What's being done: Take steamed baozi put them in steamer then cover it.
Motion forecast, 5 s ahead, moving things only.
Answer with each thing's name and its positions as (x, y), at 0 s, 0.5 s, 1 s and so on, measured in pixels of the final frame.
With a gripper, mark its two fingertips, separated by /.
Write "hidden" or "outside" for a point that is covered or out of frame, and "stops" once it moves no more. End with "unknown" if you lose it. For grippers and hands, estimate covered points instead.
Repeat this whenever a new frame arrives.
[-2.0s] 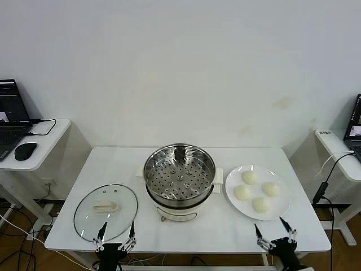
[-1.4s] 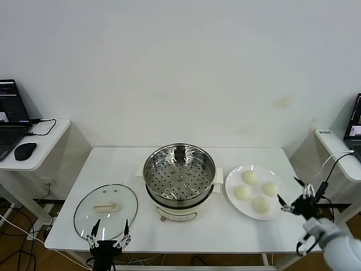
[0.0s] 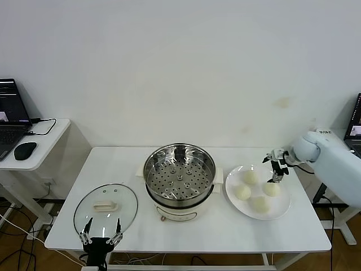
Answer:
white baozi: (250, 177) (250, 177) (250, 177) (250, 177) (251, 174) (250, 154) (225, 137) (190, 148) (180, 158) stops
robot's left gripper: (91, 218)/(118, 219) (86, 217)/(113, 218) (84, 217)/(111, 217) (83, 216)/(110, 216) (83, 214)/(110, 214) (87, 213)/(113, 212) (83, 211)/(110, 210) (78, 208)/(106, 206) (77, 208)/(105, 205) (77, 207)/(104, 205) (78, 205)/(106, 203)
robot's right gripper: (262, 164)/(267, 182) (257, 167)/(262, 184) (253, 170)/(258, 186) (252, 172)/(256, 184) (255, 164)/(258, 176) (248, 138)/(252, 152) (214, 132)/(221, 145) (183, 144)/(194, 154) (176, 153)/(189, 161) (174, 150)/(191, 160) (204, 137)/(218, 154)

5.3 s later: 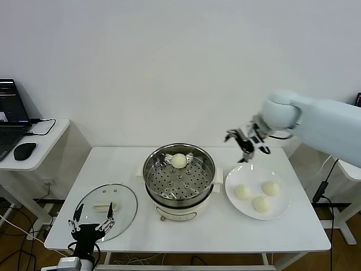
white baozi: (243, 193) (243, 193) (243, 193) (243, 193) (242, 192) (246, 185) (244, 162) (220, 157) (188, 165) (163, 172) (161, 174)
robot's left gripper: (82, 204)/(110, 203) (77, 206)/(105, 205) (71, 206)/(100, 204) (69, 206)/(97, 204) (69, 206)/(97, 204) (69, 204)/(97, 202) (72, 200)/(101, 199) (70, 198)/(99, 197) (65, 196)/(94, 194) stops
robot's right gripper: (239, 149)/(249, 170) (258, 170)/(264, 190) (252, 179)/(257, 198) (244, 182)/(249, 201) (243, 186)/(246, 199) (248, 179)/(251, 191) (245, 149)/(247, 163) (204, 141)/(205, 156) (174, 157)/(175, 171) (164, 168)/(164, 181) (169, 157)/(169, 177)

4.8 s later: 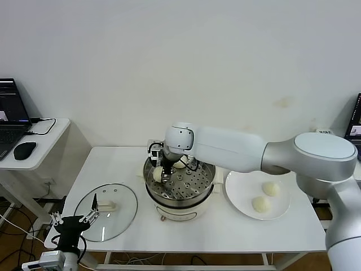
white baozi: (261, 204) (261, 204) (261, 204) (261, 204) (261, 204) (261, 204) (262, 200) (261, 186) (242, 156) (198, 157) (181, 175)
robot's left gripper: (65, 196)/(94, 194) (65, 195)/(95, 193) (71, 195)/(100, 194) (69, 198)/(98, 197) (65, 200)/(95, 198) (63, 201)/(93, 199) (64, 202)/(93, 200) (65, 198)/(94, 197) (64, 197)/(94, 196) (57, 198)/(87, 195) (55, 198)/(85, 195)
robot's right gripper: (163, 164)/(163, 182) (189, 149)/(193, 169) (248, 163)/(256, 184) (271, 185)/(277, 206) (270, 193)/(275, 213) (261, 196)/(265, 213) (262, 196)/(265, 210) (263, 178)/(266, 192) (235, 141)/(238, 157) (188, 154)/(197, 168) (176, 173)/(189, 184)

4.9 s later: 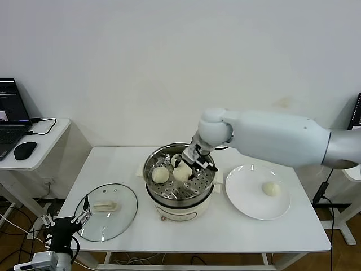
white baozi: (182, 173) (178, 186) stops
white baozi: (271, 189) (271, 189) (271, 189) (271, 189) (271, 189) (271, 189) (271, 189) (271, 189) (271, 188) (271, 186) (270, 174)
robot's left gripper: (55, 198)/(85, 195) (55, 199)/(85, 195) (55, 200)/(85, 196) (56, 196)/(87, 193) (64, 193)/(94, 192) (64, 195)/(94, 194) (61, 197)/(91, 196) (59, 198)/(89, 196) (59, 199)/(88, 197) (58, 199)/(88, 197) (61, 195)/(91, 193)
robot's right gripper: (177, 170)/(189, 181) (171, 183)/(187, 191) (169, 181)/(190, 189) (184, 156)/(202, 172) (239, 160)/(248, 181) (275, 178)/(281, 199) (280, 180)/(284, 200) (274, 178)/(276, 196) (273, 181)/(275, 196) (273, 182)/(275, 194) (274, 167)/(276, 180)

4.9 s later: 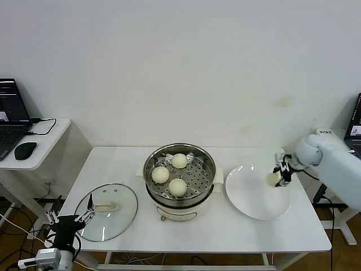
white baozi: (274, 179) (253, 156) (233, 161) (214, 166) (194, 171) (193, 174) stops
robot's left gripper: (60, 195)/(90, 194) (62, 192)/(92, 191) (60, 191)/(91, 189) (58, 192)/(88, 190) (59, 192)/(89, 189) (59, 191)/(89, 189) (58, 193)/(88, 190) (61, 195)/(91, 193) (61, 186)/(91, 190) (84, 187)/(97, 201) (98, 199)/(101, 214)
robot's right gripper: (276, 172)/(277, 185) (251, 148)/(252, 163) (204, 142)/(204, 157) (195, 159)/(194, 173) (197, 163)/(196, 178) (200, 153)/(198, 173) (213, 141)/(204, 161) (234, 135)/(216, 150) (274, 169)/(252, 175) (298, 205)/(274, 205) (305, 220)/(280, 218)

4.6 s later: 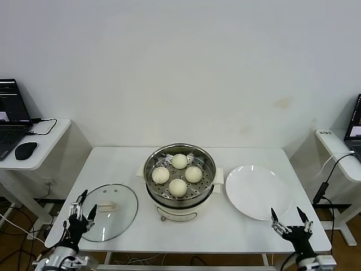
glass lid with cream handle: (105, 212) (105, 212) (105, 212) (105, 212) (103, 211) (100, 210) (107, 196) (114, 181) (121, 167) (153, 163) (174, 168)
robot's left gripper: (87, 190)/(97, 204) (100, 200)/(103, 214) (105, 194)/(106, 208) (105, 187)/(106, 201) (105, 188)/(106, 196) (102, 191)/(103, 193) (86, 178)/(87, 179) (88, 154)/(89, 155) (118, 144)/(119, 145) (152, 140)/(152, 141) (174, 144)/(175, 146)
robot's right gripper: (300, 209)/(276, 208) (305, 221)/(280, 219) (306, 226)/(281, 224) (304, 228)/(279, 226) (303, 228)/(278, 227) (299, 227)/(274, 226) (293, 226)/(269, 226) (290, 227)/(265, 228) (285, 226)/(261, 227) (283, 227)/(259, 229) (281, 228)/(257, 230)

